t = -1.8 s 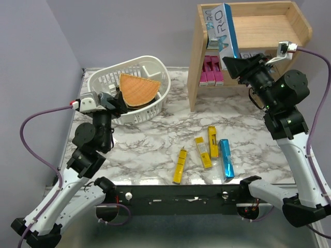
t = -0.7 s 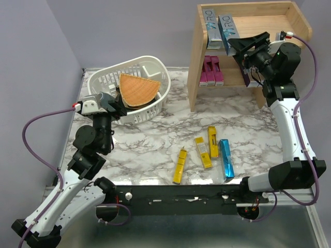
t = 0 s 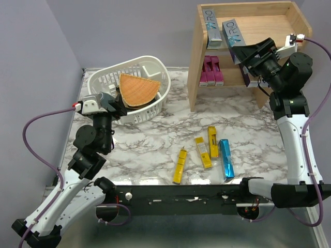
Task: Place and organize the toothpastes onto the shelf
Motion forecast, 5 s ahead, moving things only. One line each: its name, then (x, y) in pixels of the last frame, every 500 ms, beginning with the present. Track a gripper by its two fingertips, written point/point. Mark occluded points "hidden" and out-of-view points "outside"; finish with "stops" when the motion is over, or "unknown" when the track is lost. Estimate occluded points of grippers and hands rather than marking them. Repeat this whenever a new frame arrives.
blue and silver toothpaste box: (234, 41) (229, 37) (226, 33) (226, 33) (226, 33) (225, 31) (224, 29) stops
robot's left gripper: (99, 97)/(120, 93) (99, 96)/(120, 93) (99, 96)/(120, 93) (99, 96)/(120, 93) (99, 96)/(120, 93) (99, 96)/(120, 93) (100, 96)/(120, 93) (100, 96)/(120, 93) (108, 98)/(127, 96) (113, 103)/(132, 103) (111, 104)/(130, 104)
robot's right gripper: (233, 48)/(241, 57) (229, 44)/(232, 51) (227, 36)/(231, 48) (227, 48)/(235, 57) (234, 46)/(244, 45) (230, 44)/(238, 41) (227, 43)/(234, 40) (227, 47)/(241, 42) (227, 95)/(242, 98) (223, 134)/(237, 142) (219, 150)/(231, 159)

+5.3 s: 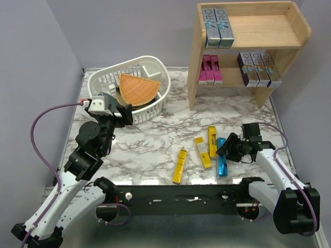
blue and silver toothpaste box: (221, 158) (205, 147) (195, 142) (194, 142) stops
yellow toothpaste box with window: (213, 142) (194, 138) (184, 136) stops
yellow toothpaste box with white label: (203, 152) (189, 151) (182, 151) stops
robot's left gripper: (111, 103)/(131, 104) (113, 103)/(132, 104) (115, 104)/(134, 104) (122, 106)/(141, 107) (136, 107)/(153, 106) (174, 105)/(190, 107) (187, 111)/(202, 115) (188, 117)/(203, 120) (190, 122)/(204, 123) (190, 122)/(204, 122) (191, 122)/(204, 120)
robot's right gripper: (217, 152)/(224, 157) (198, 142)/(205, 144) (192, 138)/(204, 138) (195, 150)/(207, 150) (195, 148)/(206, 147) (198, 156)/(208, 155) (194, 166)/(203, 164) (191, 161)/(199, 159) (191, 159)/(200, 157) (193, 157)/(202, 157) (193, 155)/(201, 157)

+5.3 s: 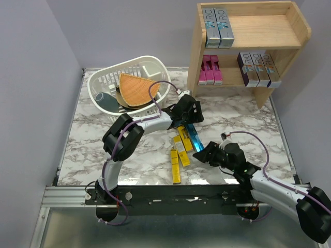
robot's left gripper: (190, 121)/(203, 119) (185, 122)/(200, 119) (180, 118)/(196, 115) (182, 119)/(197, 116) (185, 125)/(197, 123) (185, 124)/(197, 122) (179, 125)/(192, 124) (181, 124)/(193, 122) (184, 126)/(195, 125) (185, 128)/(193, 126) (187, 119)/(193, 116)
robot's right gripper: (194, 154)/(202, 156) (196, 152)/(205, 154) (196, 150)/(207, 153) (204, 145)/(216, 148) (207, 143)/(218, 146) (205, 144)/(217, 147) (202, 145)/(214, 146) (202, 145)/(214, 147) (202, 145)/(214, 146) (202, 144)/(213, 144) (201, 143)/(211, 141)

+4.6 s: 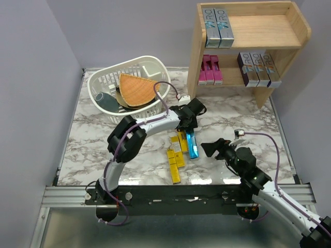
blue and silver toothpaste box: (191, 140) (195, 132) (197, 127) (200, 125) (203, 121) (226, 94) (258, 49) (257, 23) (245, 29) (240, 32) (241, 33)
robot's left gripper: (186, 127)/(193, 125) (187, 117)/(192, 113) (187, 112)/(191, 108) (190, 110)/(193, 106) (182, 109)/(190, 99) (131, 89)/(147, 82) (108, 95)/(130, 90) (113, 100)/(133, 99) stops
robot's right gripper: (202, 143)/(213, 144) (200, 144)/(210, 141) (197, 143)/(206, 138) (199, 139)/(206, 134) (203, 133)/(210, 129) (221, 112)/(230, 109) (251, 63)/(265, 63) (244, 40)/(257, 40) (233, 43)/(246, 42) (236, 42)/(254, 41) (247, 51)/(266, 50)

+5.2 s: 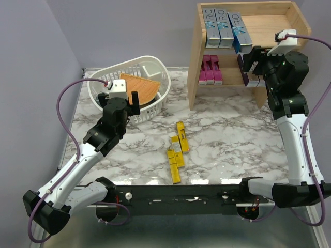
robot's right gripper: (244, 55)/(263, 54) (240, 53)/(258, 52) (239, 48)/(255, 47) (241, 51)/(259, 48) (237, 50)/(251, 48) (239, 50)/(256, 47) (251, 25)/(270, 24) (254, 21)/(271, 20) (239, 29)/(253, 24) (238, 29)/(254, 24) (257, 37)/(279, 38)

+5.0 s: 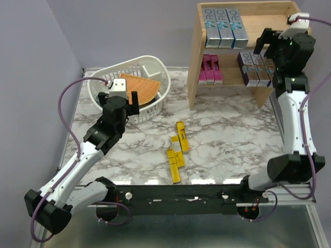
yellow toothpaste box with window: (183, 137) (183, 137) (183, 137) (182, 136) (183, 135) (184, 134) (184, 134) (186, 126) (200, 92) (240, 38) (280, 16)
robot's right gripper: (258, 40)/(280, 41) (229, 90)/(245, 94) (190, 144)/(202, 141) (182, 146)/(193, 144) (186, 142)/(198, 141) (186, 145)/(196, 142) (184, 147)/(192, 144) (188, 145)/(194, 143) (199, 108)/(206, 106) (246, 46)/(255, 46) (274, 33)/(283, 34)

